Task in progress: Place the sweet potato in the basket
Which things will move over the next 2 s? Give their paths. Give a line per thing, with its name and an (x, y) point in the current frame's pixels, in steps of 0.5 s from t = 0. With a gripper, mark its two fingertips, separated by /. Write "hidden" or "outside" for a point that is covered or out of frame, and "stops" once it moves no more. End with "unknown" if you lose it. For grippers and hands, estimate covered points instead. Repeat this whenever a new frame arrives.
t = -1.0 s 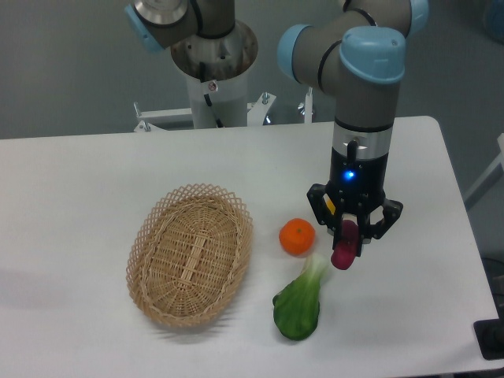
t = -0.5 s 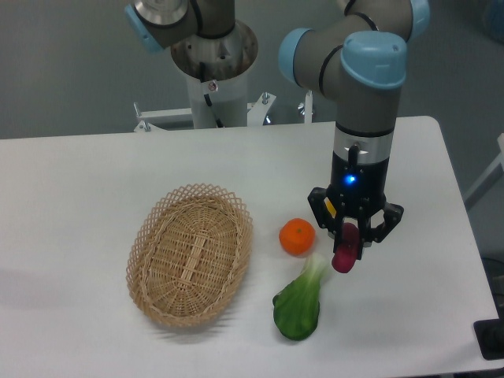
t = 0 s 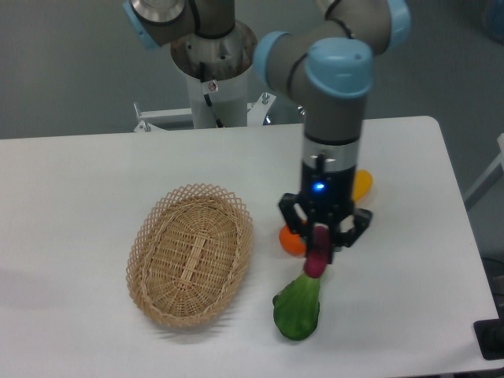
purple sweet potato: (317, 252) (246, 244) (199, 242) (191, 248) (192, 256)
gripper: (327, 259)/(318, 257) (251, 250)/(243, 249) (202, 244)/(196, 242) (200, 259)/(194, 257) (198, 258)/(189, 254)

